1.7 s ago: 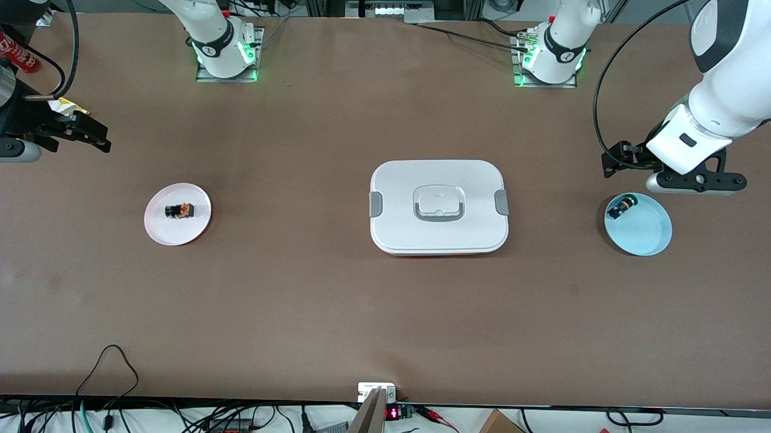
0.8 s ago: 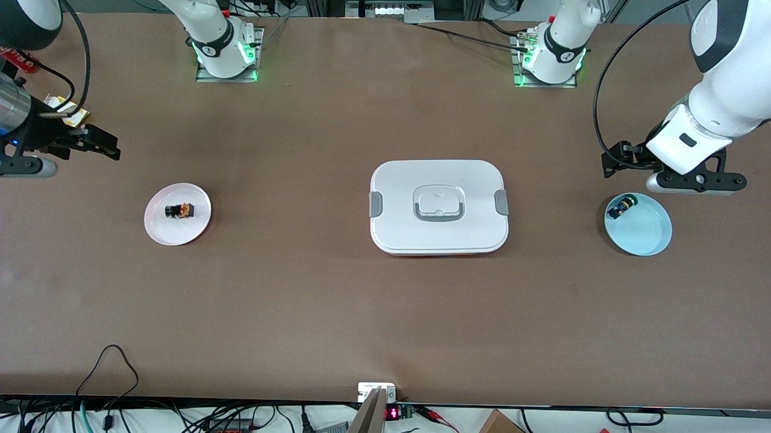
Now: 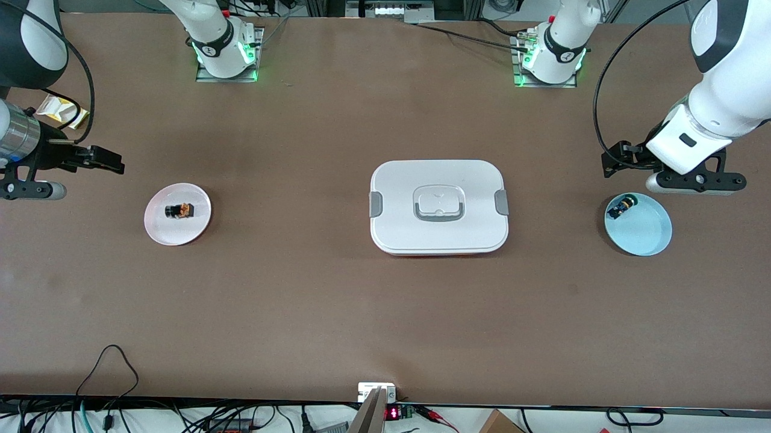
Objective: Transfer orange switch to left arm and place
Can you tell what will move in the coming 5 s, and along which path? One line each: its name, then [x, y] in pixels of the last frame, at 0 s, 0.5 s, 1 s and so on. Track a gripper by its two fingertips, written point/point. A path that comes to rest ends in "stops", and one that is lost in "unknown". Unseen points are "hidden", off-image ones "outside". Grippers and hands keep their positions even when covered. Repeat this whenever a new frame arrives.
robot's right gripper: [77, 168]/[120, 170] [79, 176]/[121, 178] [100, 191]/[139, 194] [121, 202]/[159, 203] [137, 207]/[172, 207] [149, 213]/[181, 211] [157, 215]/[189, 213] [164, 211]/[195, 209] stops

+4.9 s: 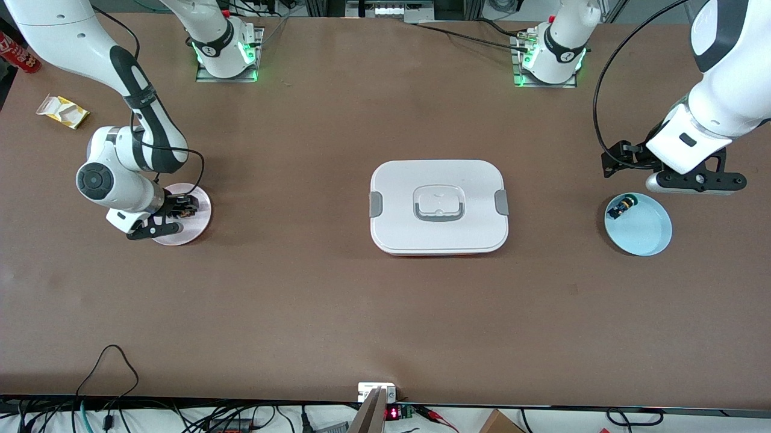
orange and black switch: [179, 210] [177, 210] [174, 210] [171, 209] [172, 204] [185, 198] [219, 194] [274, 174] [312, 156] [345, 143] [364, 148]
robot's left gripper: [606, 173]/[652, 175] [606, 173]/[652, 175] [606, 173]/[652, 175] [606, 173]/[652, 175] [606, 173]/[651, 175] [603, 170]/[648, 173] [599, 166]/[644, 168] [556, 123]/[591, 130] [510, 131]/[528, 135] [452, 147]/[459, 154] [394, 130]/[402, 139]
robot's right gripper: [169, 212]/[192, 209] [165, 220]/[189, 215] [158, 222]/[183, 216] [154, 223]/[179, 212] [159, 216]/[182, 199] [180, 213]/[194, 188] [220, 209]/[228, 180] [276, 189]/[279, 157] [318, 171]/[315, 137] [354, 157]/[350, 123] [373, 163]/[370, 128]

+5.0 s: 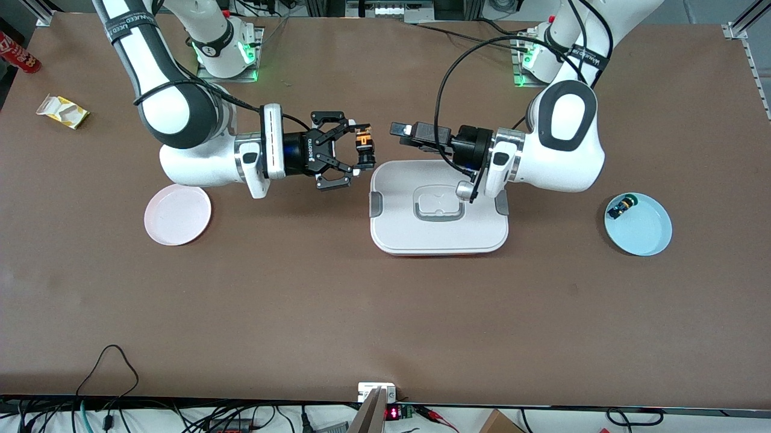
orange and black switch: [365, 148] [368, 150] [372, 152] [375, 154] [375, 154] [381, 157] [407, 165] [444, 175] [495, 188] hidden [641, 237]
robot's left gripper: [393, 129]/[401, 138] [370, 127]/[380, 137] [370, 138]/[379, 147] [370, 141]/[374, 146] [370, 142]/[375, 148] [373, 142]/[379, 150] [398, 146]/[407, 157] [442, 155]/[452, 167] [502, 171]/[512, 185] [563, 188]/[570, 203] [639, 224]/[642, 239]
robot's right gripper: [373, 163]/[370, 129] [380, 168]/[378, 133] [381, 169]/[380, 135] [381, 170]/[380, 136] [378, 173]/[376, 128] [375, 174]/[374, 127] [351, 169]/[347, 123] [298, 148]/[286, 100] [266, 125]/[248, 77] [256, 148]/[253, 114] [219, 150]/[234, 128]

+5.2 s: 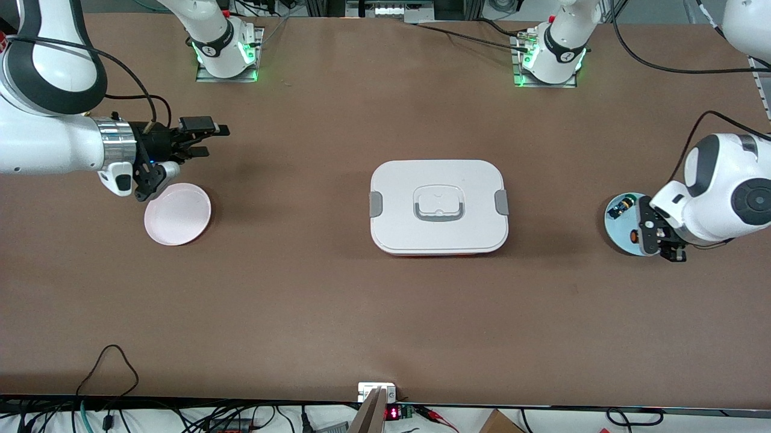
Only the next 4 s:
robot's left gripper: [656, 230]/[658, 245] [653, 228]/[653, 242] [649, 233]/[650, 246] [648, 223]/[649, 248] [661, 206]/[662, 240] [640, 192]/[650, 229] [612, 177]/[640, 209] [600, 168]/[634, 196] [603, 196]/[646, 205]
robot's right gripper: [204, 151]/[223, 132] [163, 153]/[195, 147] [88, 167]/[132, 165] [68, 174]/[114, 175] [76, 189]/[118, 190] [82, 180]/[124, 181] [61, 150]/[106, 151] [59, 157]/[105, 157] [57, 160]/[104, 160]

